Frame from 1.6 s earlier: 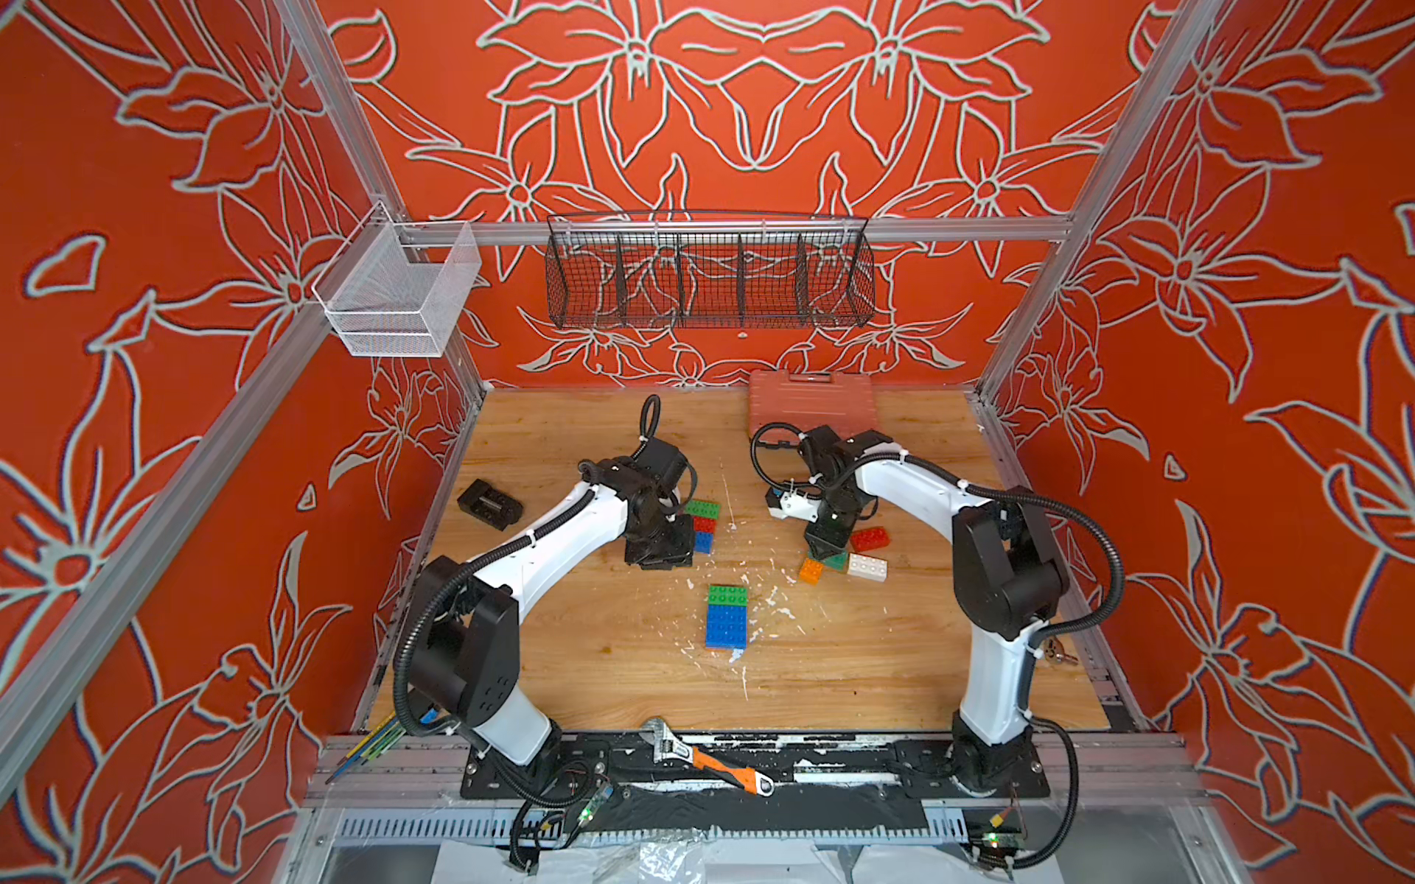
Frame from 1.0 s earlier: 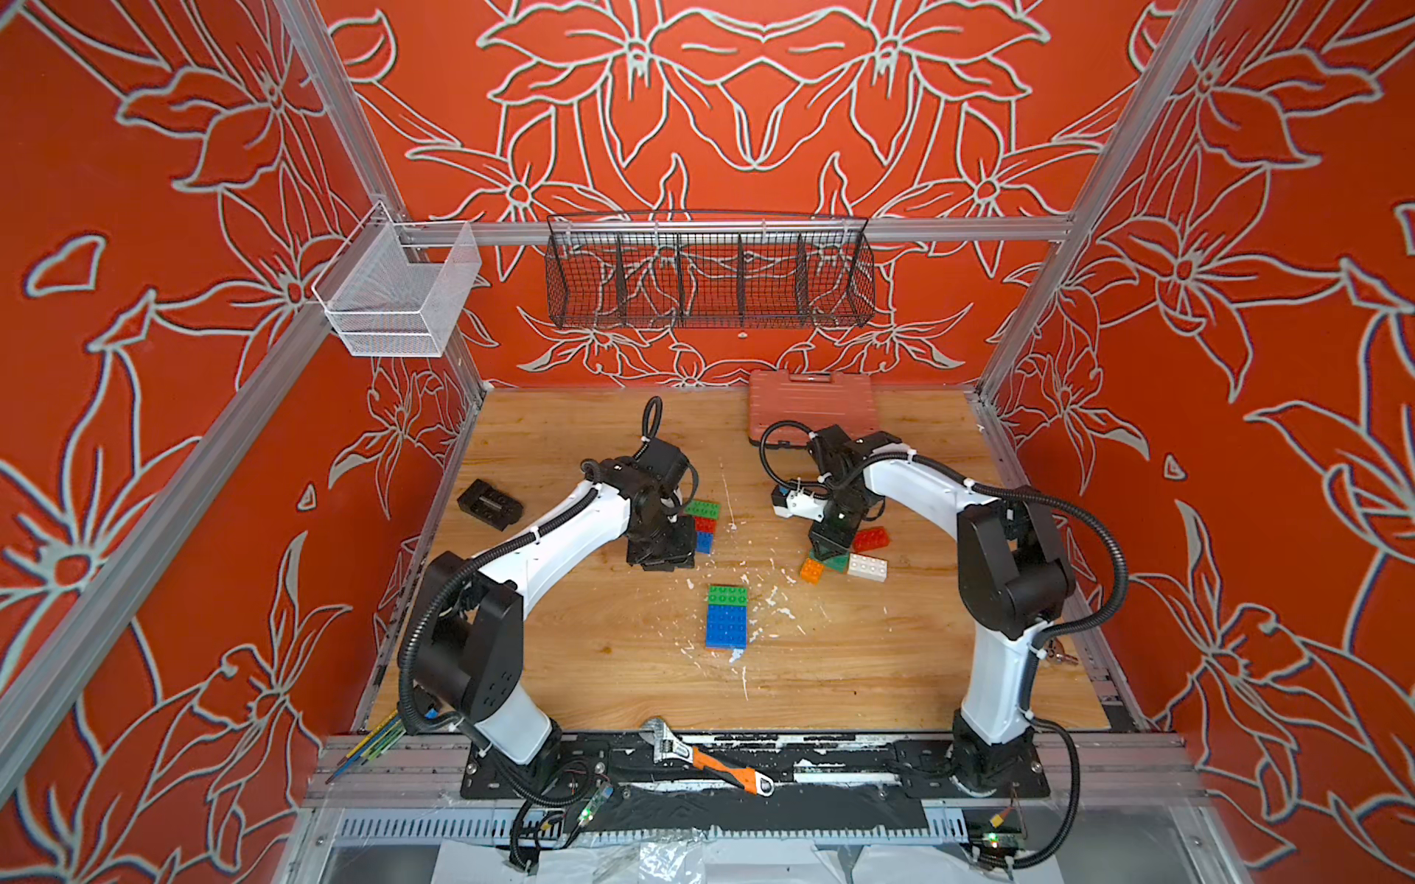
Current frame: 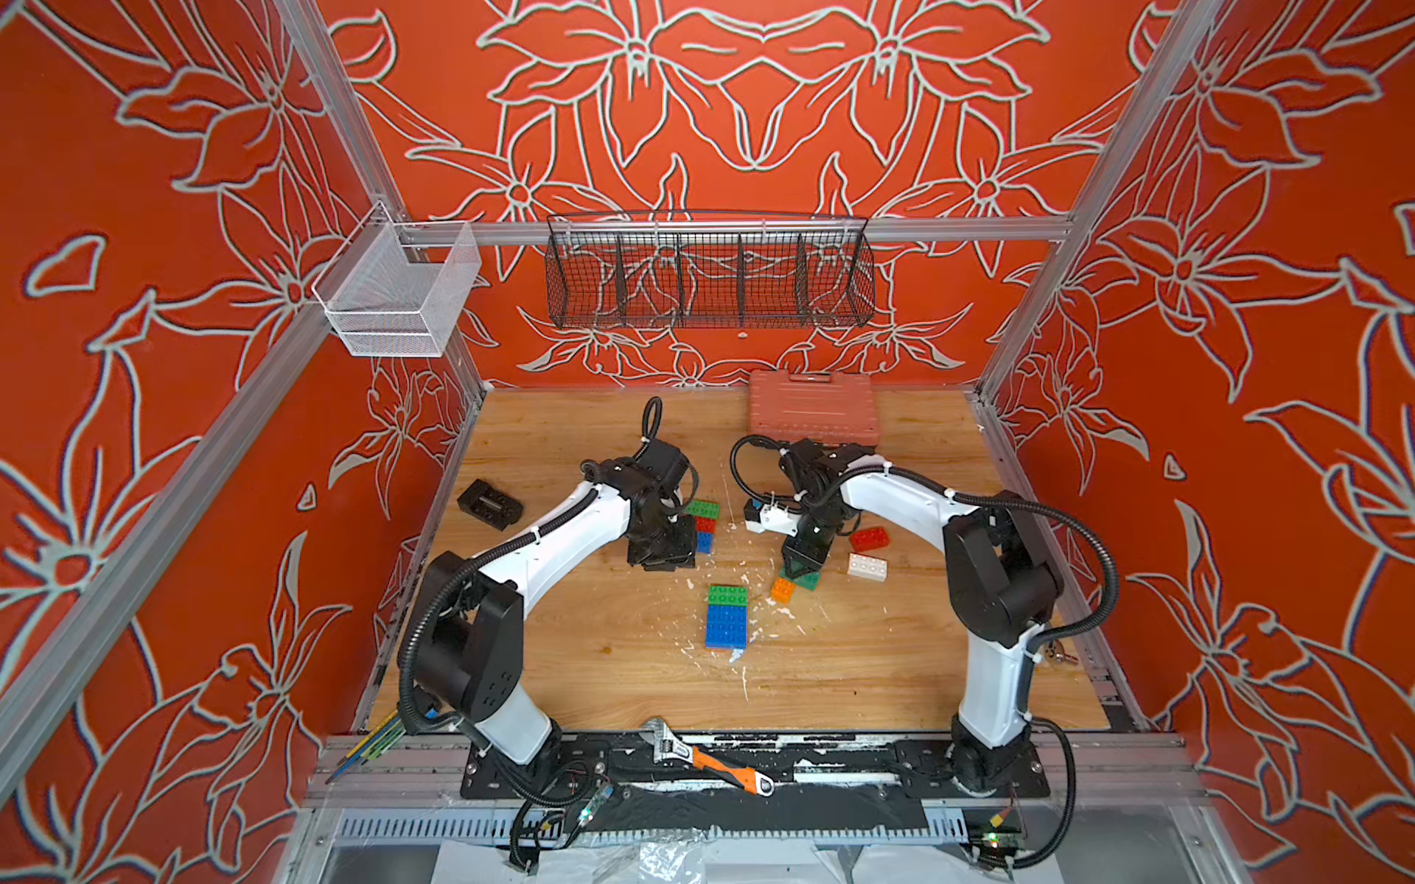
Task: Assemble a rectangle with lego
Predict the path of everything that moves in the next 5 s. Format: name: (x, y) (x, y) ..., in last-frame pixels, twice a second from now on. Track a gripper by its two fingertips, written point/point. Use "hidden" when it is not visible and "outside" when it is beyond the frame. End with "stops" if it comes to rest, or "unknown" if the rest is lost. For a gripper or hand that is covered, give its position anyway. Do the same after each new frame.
left gripper: (646, 566)/(674, 566) (644, 567)/(673, 567) (643, 568)/(672, 568) (650, 561)/(678, 559) (670, 557)/(699, 556) (734, 569)/(765, 569) (743, 576)/(773, 576) (754, 584)/(783, 584) (756, 591)/(785, 591) (712, 541)/(742, 541) (679, 516)/(711, 516)
right gripper: (789, 570)/(809, 577) (786, 571)/(806, 578) (783, 572)/(803, 579) (796, 559)/(817, 567) (819, 543)/(841, 549) (867, 524)/(891, 522) (867, 533)/(893, 533) (868, 534)/(895, 534) (871, 538)/(897, 538) (862, 545)/(898, 548) (850, 557)/(894, 563)

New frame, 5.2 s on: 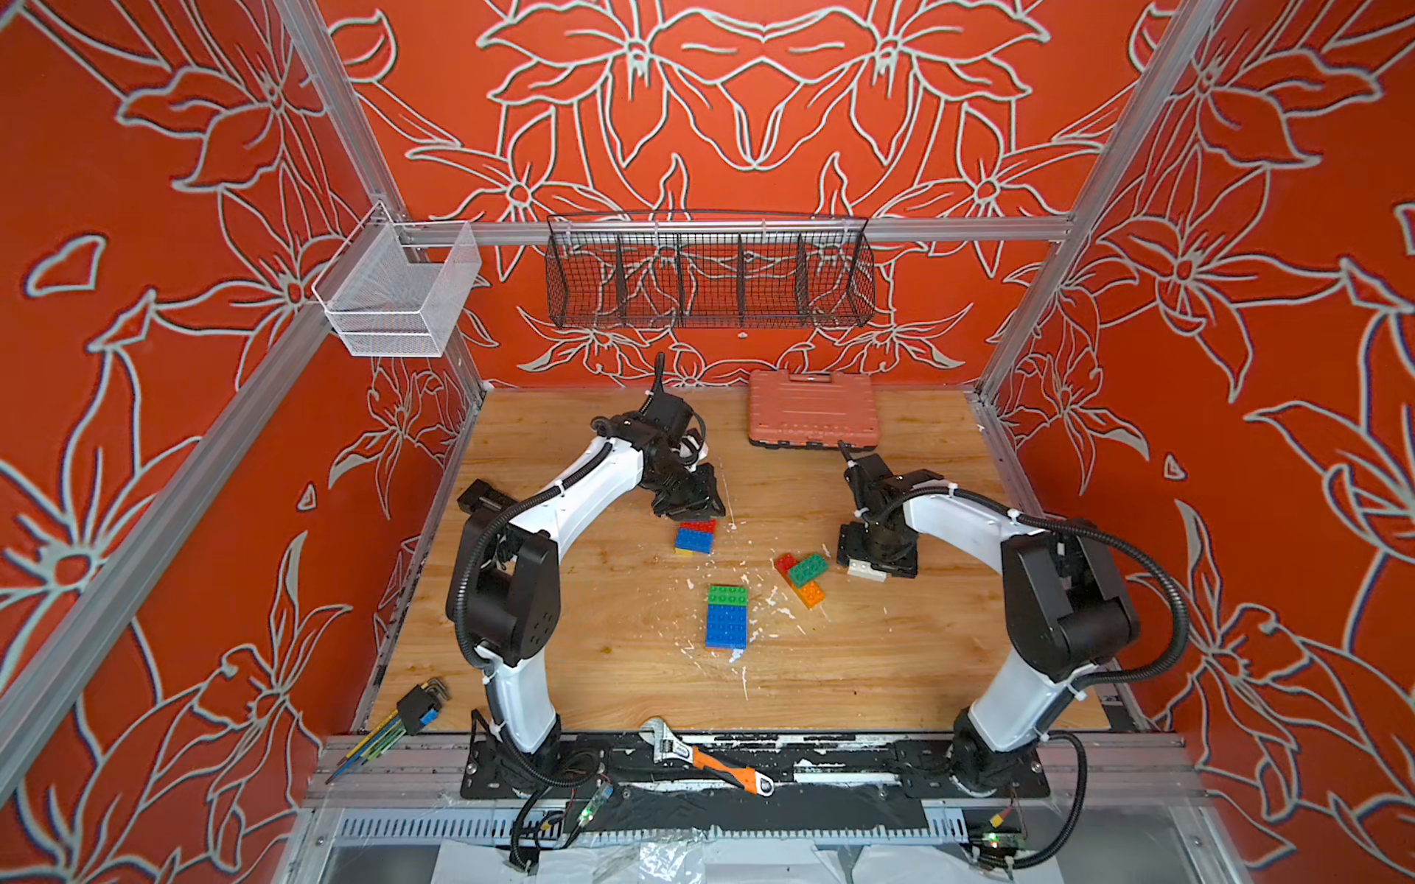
white lego brick: (867, 568) (867, 568) (867, 568) hidden hidden hidden hidden hidden hidden (814, 583) (814, 583)
left gripper: (672, 517)/(705, 517) (672, 519)/(705, 519) (672, 519)/(705, 519) (665, 524)/(699, 524) (659, 528)/(692, 528) (658, 530)/(691, 530) stops
right gripper: (845, 564)/(891, 570) (842, 564)/(889, 570) (847, 564)/(887, 570) (829, 559)/(864, 548) (805, 588)/(838, 572) (802, 590)/(836, 574) (799, 592)/(834, 576) (797, 594)/(834, 577) (794, 597)/(836, 577) (825, 541)/(869, 527) (843, 539)/(892, 530)

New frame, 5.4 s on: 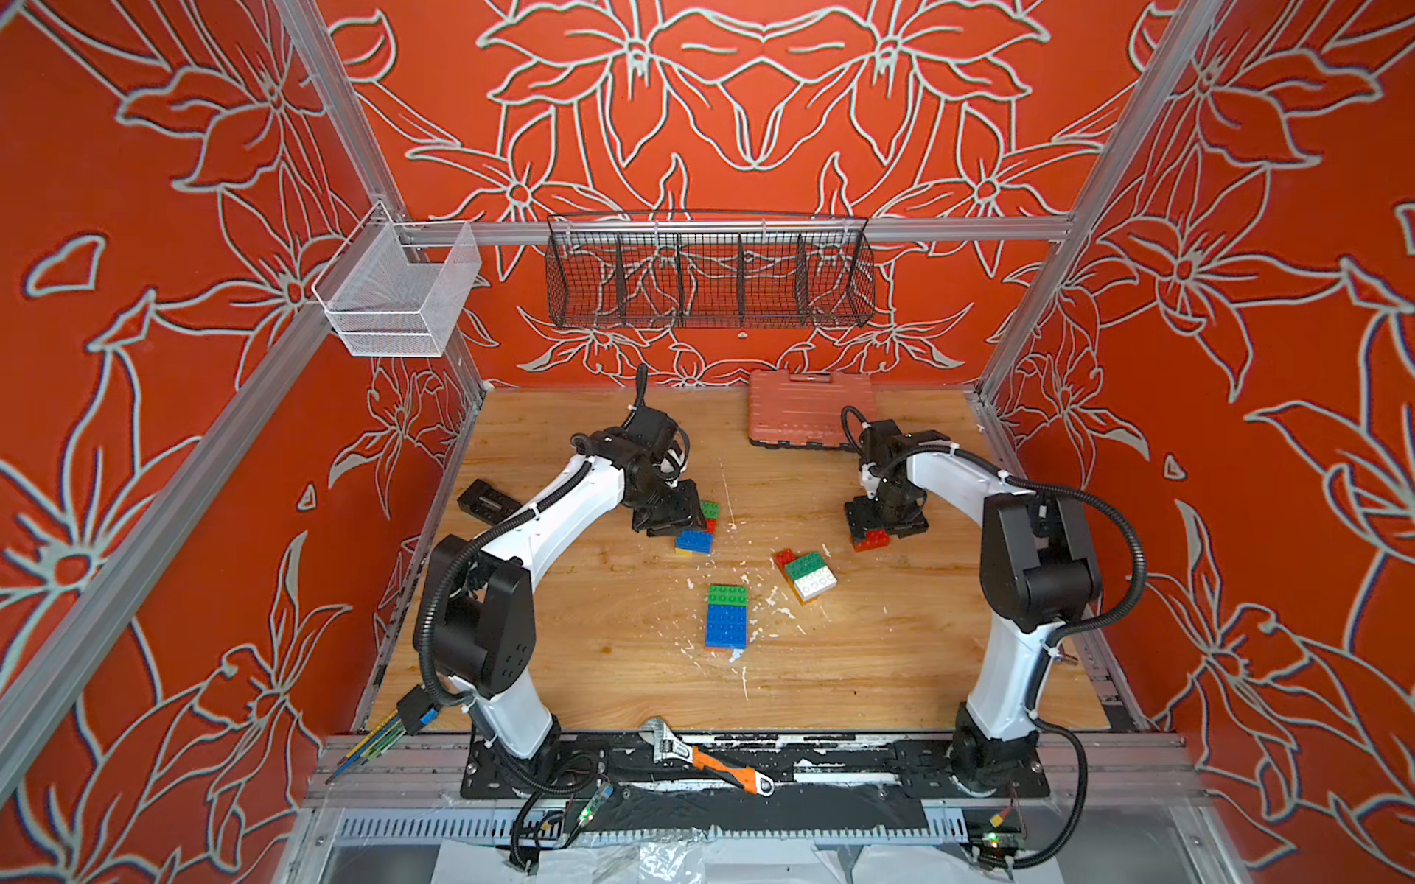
red lego brick: (869, 539) (869, 539) (869, 535) (832, 521) (800, 544) (794, 552) (796, 552) (796, 552) (797, 552) (798, 552) hidden
right gripper: (853, 539)/(893, 530) (853, 539)/(889, 530) (853, 535)/(889, 528) (816, 523)/(851, 513) (784, 546)/(818, 534) (778, 555)/(811, 541) (778, 557)/(811, 544) (778, 557)/(811, 544) (780, 558)/(813, 545) stops

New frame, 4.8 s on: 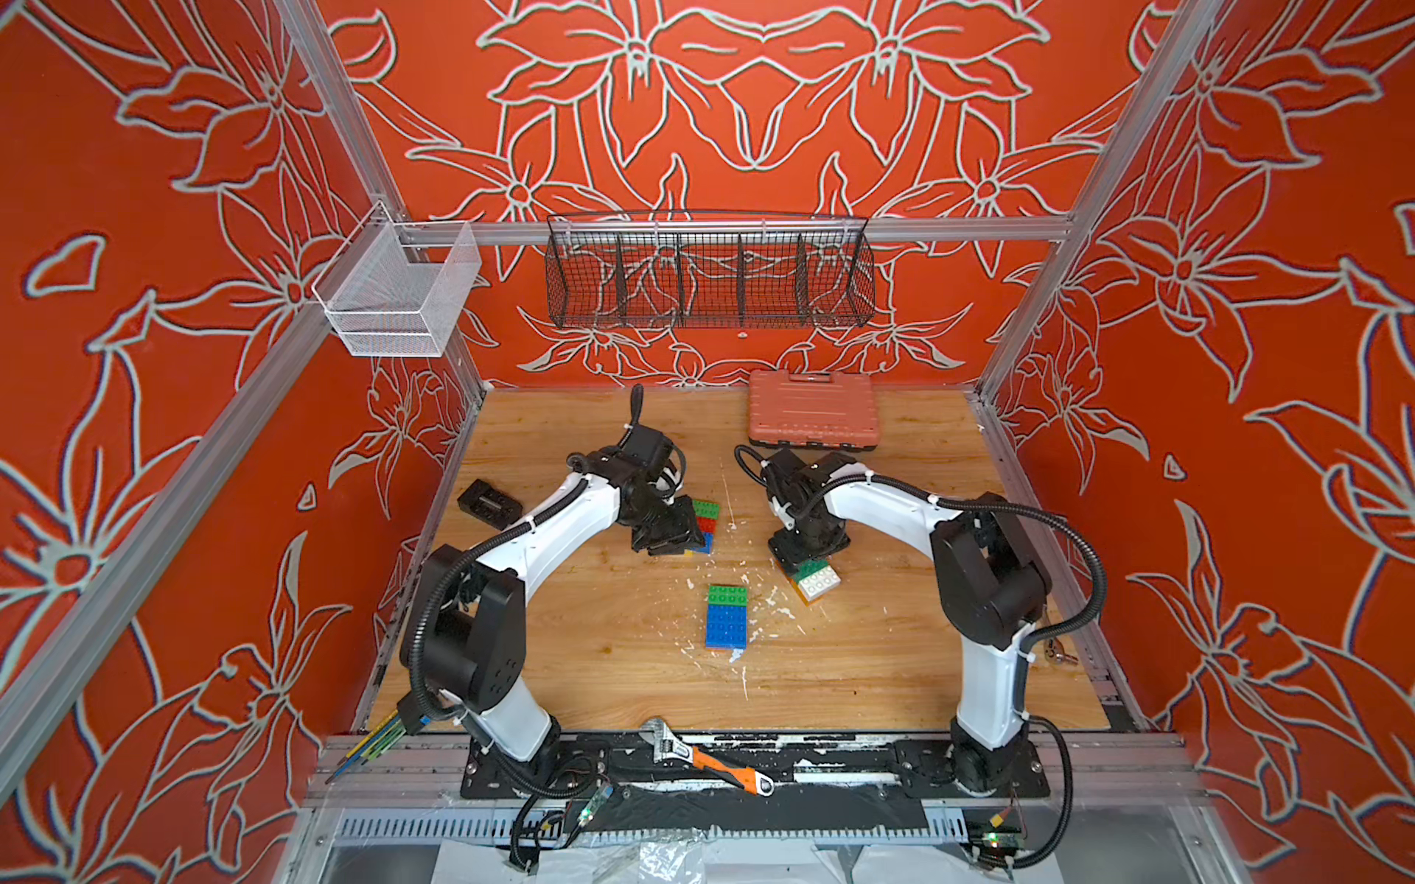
left gripper: (650, 552)/(685, 548) (700, 554)/(733, 552) (745, 564)/(776, 561) (752, 557)/(783, 555) (754, 550)/(785, 548) (758, 546)/(789, 544) (762, 542)/(793, 541) (738, 532)/(771, 532) (661, 522)/(696, 521) (585, 569)/(613, 569) (573, 566)/(599, 566)
right gripper: (783, 566)/(816, 552) (808, 570)/(832, 555) (842, 575)/(851, 561) (836, 583)/(845, 569) (836, 583)/(845, 570) (837, 583)/(846, 570) (839, 580)/(847, 567) (841, 561)/(852, 550) (850, 530)/(868, 528) (883, 548)/(903, 555) (889, 557)/(909, 564)

